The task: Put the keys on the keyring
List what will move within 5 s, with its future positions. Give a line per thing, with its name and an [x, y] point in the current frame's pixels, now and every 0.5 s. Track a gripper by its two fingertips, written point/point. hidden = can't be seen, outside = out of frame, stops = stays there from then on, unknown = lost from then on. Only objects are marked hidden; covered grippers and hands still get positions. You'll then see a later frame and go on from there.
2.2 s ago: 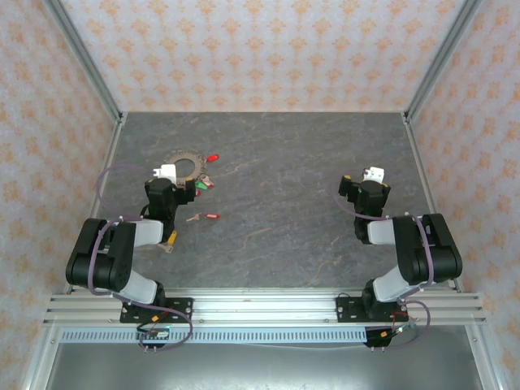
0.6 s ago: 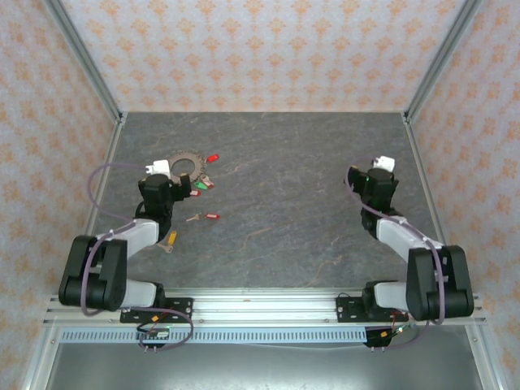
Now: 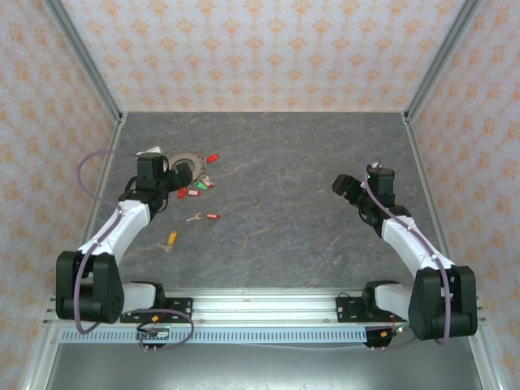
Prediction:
metal keyring disc with tagged keys: [185, 168] [185, 168] [185, 168] [191, 173] [219, 185] [259, 201] [272, 209] [273, 208] [274, 208] [277, 207] [279, 201]
robot's left gripper: [159, 179]/[184, 170] [183, 163]/[199, 156] [189, 168]/[203, 161] [195, 174]/[205, 169] [234, 187]/[244, 185] [276, 211]/[286, 212] [262, 196]/[271, 195] [261, 203]/[267, 203] [262, 208]/[264, 207] [265, 204]/[267, 204] [262, 205]/[269, 203]
robot's right gripper: [339, 182]/[356, 192] [323, 180]/[336, 191] [322, 179]/[334, 190] [321, 180]/[334, 191] [319, 185]/[331, 196] [314, 192]/[325, 201] [295, 201]/[304, 208] [292, 209]/[300, 215] [290, 206]/[296, 212] [290, 207]/[294, 210] [295, 206]/[296, 207]

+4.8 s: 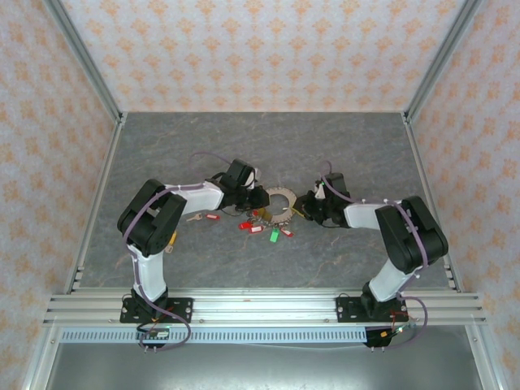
metal keyring disc with tagged keys: [277, 206] [282, 194] [282, 180] [283, 168] [282, 165] [282, 162] [281, 160] [280, 148] [277, 141] stops
robot's left gripper: [266, 203]/[268, 203] [251, 194]/[268, 189] [249, 179]/[260, 169] [258, 169]/[265, 162] [257, 170]/[267, 161] [263, 162]/[268, 157] [266, 157]/[267, 156] [264, 144]/[265, 144] [259, 137]/[260, 137] stops
robot's right gripper: [293, 207]/[295, 208] [300, 198]/[300, 198] [303, 179]/[303, 179] [303, 174]/[303, 174] [303, 170]/[303, 170] [301, 169]/[301, 169] [301, 166]/[302, 168] [311, 159]/[315, 162] [298, 182]/[304, 177] [285, 181]/[289, 177] [286, 176]/[291, 172]

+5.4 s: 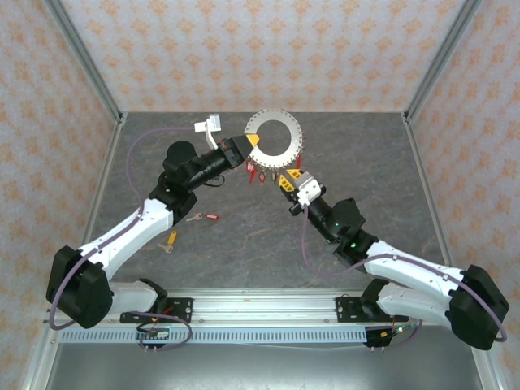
metal keyring disc with tagged keys: [273, 140] [273, 140] [272, 141] [272, 141] [269, 141] [267, 143] [265, 149] [264, 157] [263, 171] [273, 188] [273, 210]
robot's left gripper: [255, 138]/[256, 137] [255, 139]/[256, 138] [254, 139]/[255, 138] [254, 138]/[255, 138] [253, 139]/[254, 138] [249, 144]/[250, 143] [247, 154]/[250, 151] [248, 159]/[249, 158] [246, 168]/[251, 163] [241, 179]/[250, 172] [227, 176]/[240, 174]
robot's right gripper: [282, 175]/[287, 171] [281, 171]/[286, 167] [282, 170]/[286, 167] [282, 168]/[285, 166] [284, 166]/[284, 166] [283, 169]/[283, 169] [279, 172]/[279, 172] [280, 174]/[280, 174] [282, 175]/[282, 175] [282, 182]/[282, 182] [271, 209]/[271, 209]

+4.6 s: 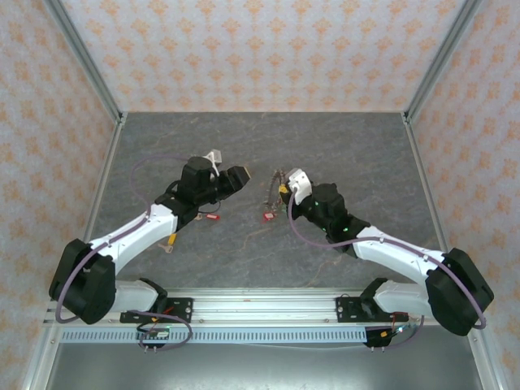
metal keyring disc with tagged keys: [276, 191] [272, 215] [269, 226] [267, 229] [268, 229] [270, 229] stops
robot's left gripper: [239, 180]/[248, 174] [227, 180]/[241, 180] [242, 198]/[250, 206] [251, 215]/[257, 225] [258, 213]/[263, 224] [263, 214]/[267, 224] [267, 218]/[269, 222] stops
robot's right gripper: [282, 187]/[282, 187] [270, 209]/[270, 209] [267, 215]/[267, 215] [268, 221]/[268, 221] [269, 219]/[269, 219] [271, 219]/[271, 219] stops

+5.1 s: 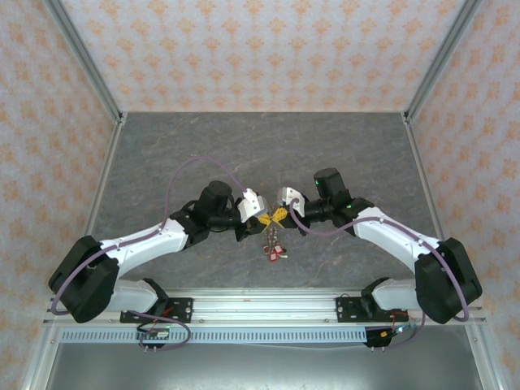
metal keyring disc with tagged keys: [272, 227] [272, 227] [264, 214] [249, 181] [245, 167] [243, 165] [237, 160] [233, 165] [230, 161] [227, 163] [236, 180]
key with red tag: hidden hidden hidden [204, 217] [204, 217] [204, 217] [208, 218] [209, 218] [210, 217] [233, 222] [281, 228]
robot's left gripper: [269, 220]/[270, 222] [270, 221]/[270, 221] [260, 204]/[260, 204] [242, 165]/[242, 165] [239, 149]/[239, 149] [238, 150]/[238, 150] [235, 146]/[235, 146] [230, 151]/[230, 151] [221, 144]/[221, 144] [221, 145]/[221, 145] [226, 165]/[226, 165]
robot's right gripper: [274, 219]/[274, 219] [274, 219]/[274, 219] [275, 205]/[276, 201] [240, 232]/[241, 227] [209, 218]/[213, 210] [201, 215]/[205, 208] [221, 223]/[223, 219] [245, 234]/[249, 229] [207, 215]/[212, 208] [222, 217]/[225, 214] [292, 227]/[298, 226]

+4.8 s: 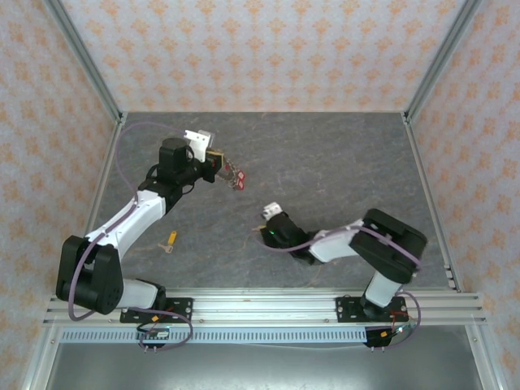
metal keyring disc with tagged keys: [226, 169] [252, 197] [255, 212] [259, 227] [264, 229] stops
key with red tag: [266, 229] [302, 226] [303, 227] [304, 228] [303, 228] [305, 228] [305, 227] [305, 226] [305, 226] [305, 225] [307, 211]
robot's left gripper: [221, 156]/[221, 156] [246, 184]/[246, 184] [254, 208]/[254, 208] [263, 220]/[263, 220] stops
robot's right gripper: [265, 228]/[269, 225] [306, 221]/[315, 223] [307, 220]/[313, 222] [306, 226]/[311, 228] [305, 226]/[308, 227] [305, 224]/[311, 225] [305, 221]/[312, 222] [306, 221]/[310, 221] [306, 220]/[310, 220] [307, 221]/[309, 221] [309, 207]/[309, 207]

